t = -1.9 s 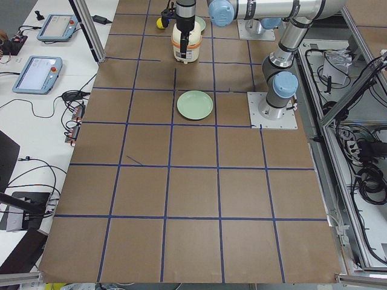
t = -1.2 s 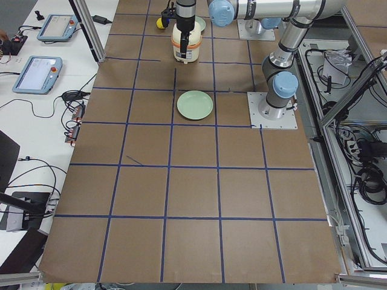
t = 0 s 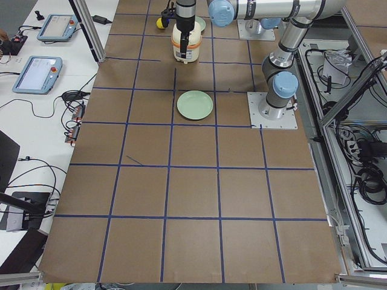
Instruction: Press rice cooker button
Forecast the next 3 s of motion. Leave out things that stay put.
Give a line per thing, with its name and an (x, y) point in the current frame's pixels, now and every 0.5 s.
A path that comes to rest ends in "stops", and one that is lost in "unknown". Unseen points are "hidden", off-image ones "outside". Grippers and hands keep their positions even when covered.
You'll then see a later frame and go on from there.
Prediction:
white rice cooker lid: (187, 32) (187, 30) (187, 27) (186, 26) stops

